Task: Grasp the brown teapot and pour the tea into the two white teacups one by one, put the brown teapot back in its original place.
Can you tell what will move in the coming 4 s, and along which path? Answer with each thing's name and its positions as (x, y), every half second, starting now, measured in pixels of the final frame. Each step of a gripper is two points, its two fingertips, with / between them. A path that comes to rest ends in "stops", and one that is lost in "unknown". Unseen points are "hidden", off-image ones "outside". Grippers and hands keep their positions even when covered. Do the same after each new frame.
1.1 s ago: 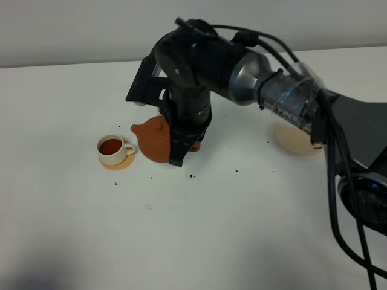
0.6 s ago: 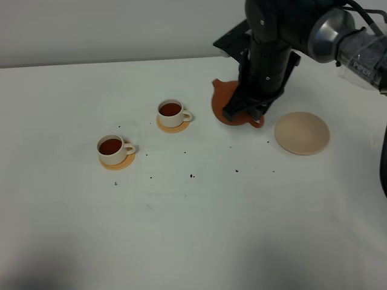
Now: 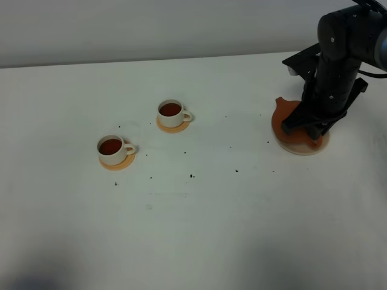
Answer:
brown teapot: (296, 123) (301, 122) (302, 126) (304, 129) stops
black robot gripper: (314, 140)/(321, 136) (318, 141)/(325, 137) (319, 144)/(326, 141) (320, 148)/(328, 144) (319, 152)/(337, 145) (342, 136)/(365, 130) outside outside outside

